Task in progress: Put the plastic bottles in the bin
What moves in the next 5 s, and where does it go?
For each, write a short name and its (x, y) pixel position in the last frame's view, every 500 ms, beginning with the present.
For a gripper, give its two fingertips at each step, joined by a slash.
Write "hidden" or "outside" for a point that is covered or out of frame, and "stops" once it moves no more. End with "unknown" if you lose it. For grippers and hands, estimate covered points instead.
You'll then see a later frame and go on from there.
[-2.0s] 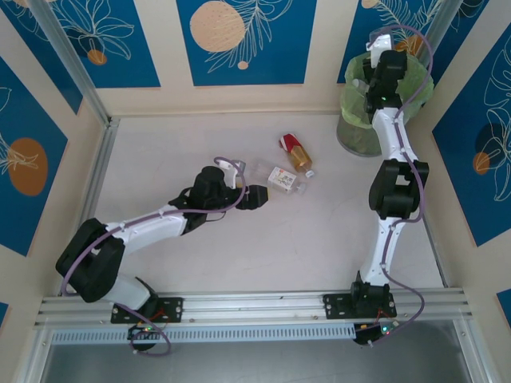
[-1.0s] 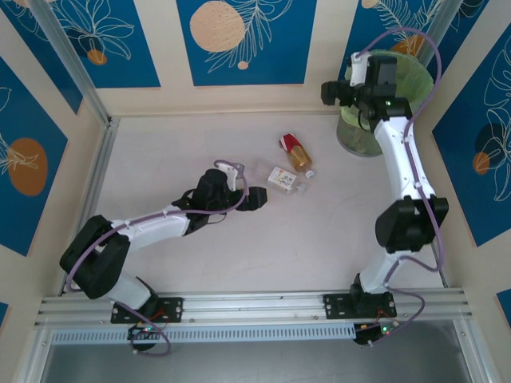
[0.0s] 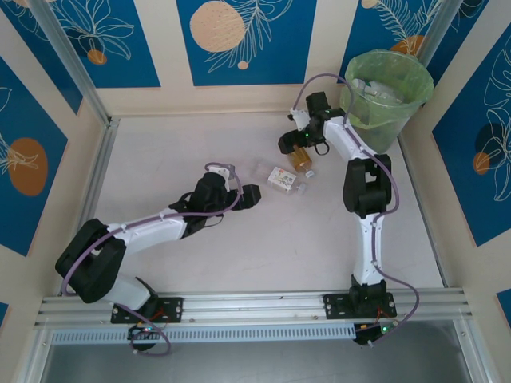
red and gold bottle: (296, 154) (296, 154) (297, 150) (298, 141) (304, 128) (314, 113) (339, 94) (372, 73) (379, 64) (377, 64) (389, 69)
robot's left gripper: (236, 193)/(258, 191) (235, 194)/(258, 192) (235, 196)/(258, 193) (236, 197)/(259, 194) (238, 197)/(260, 195) (242, 194)/(263, 195) (243, 194)/(264, 196) (245, 191)/(266, 194) stops
robot's right gripper: (283, 149)/(304, 141) (287, 159)/(302, 154) (288, 155)/(302, 150) (290, 145)/(304, 141) (290, 130)/(305, 125) (296, 115)/(311, 111) (333, 91)/(350, 90) (369, 69)/(389, 70) (372, 58)/(393, 58) (365, 64)/(386, 63) (370, 61)/(391, 62)

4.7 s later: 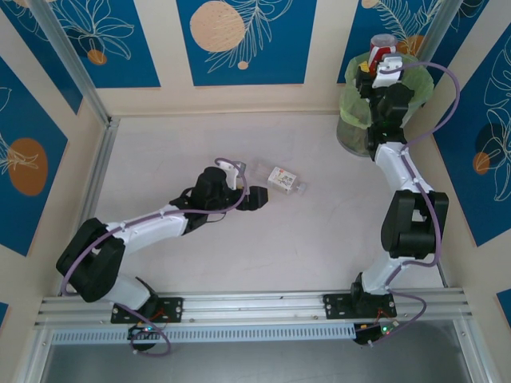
red and gold bottle: (378, 65) (396, 72) (413, 78) (408, 81) (399, 82) stops
robot's left gripper: (247, 190)/(268, 193) (249, 192)/(270, 194) (253, 192)/(274, 194) (257, 193)/(277, 195) (258, 194)/(278, 196) (258, 195)/(278, 197) (258, 195)/(278, 197) (257, 196)/(278, 198) (251, 196)/(273, 199) (220, 196)/(245, 190) (206, 201)/(231, 194)
robot's right gripper: (367, 63)/(388, 62) (385, 62)/(404, 67) (415, 71)/(421, 84) (411, 63)/(422, 85) (404, 72)/(419, 96) (389, 56)/(406, 77) (377, 50)/(394, 67) (374, 51)/(392, 70) (343, 93)/(368, 101) (272, 164)/(291, 151) (274, 184)/(287, 166)

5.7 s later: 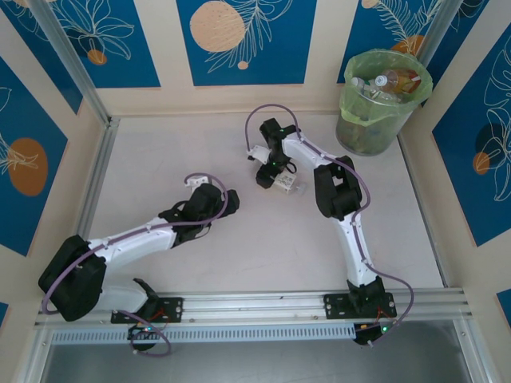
clear bottle with white label: (279, 178) (284, 160) (295, 124) (314, 88) (336, 62) (357, 36) (358, 40) (361, 48) (366, 51) hidden hidden
robot's left gripper: (205, 203)/(231, 196) (205, 203)/(231, 195) (207, 202)/(232, 194) (211, 199)/(237, 192) (212, 199)/(237, 192) (214, 201)/(239, 195) (215, 201)/(240, 195) (217, 204)/(242, 198) (220, 202)/(244, 196) (221, 202)/(246, 196) (185, 183)/(212, 177)
robot's right gripper: (265, 184)/(274, 169) (267, 177)/(275, 166) (281, 118)/(293, 106) (305, 65)/(323, 59) (352, 6)/(374, 6) (352, 19)/(372, 19) (357, 27)/(377, 27) (347, 31)/(367, 30) (373, 34)/(396, 39) (360, 49)/(391, 52) (366, 77)/(399, 86)

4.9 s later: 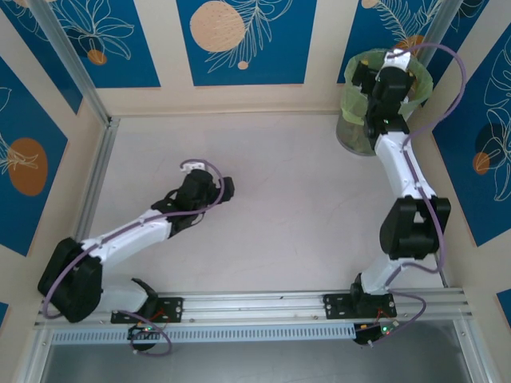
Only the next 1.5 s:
robot's left gripper: (199, 188)/(226, 182) (135, 191)/(164, 184) (148, 187)/(175, 186) (151, 185)/(178, 186)
robot's right gripper: (368, 64)/(401, 72) (365, 142)/(394, 152) (336, 180)/(360, 186) (316, 187)/(340, 184)

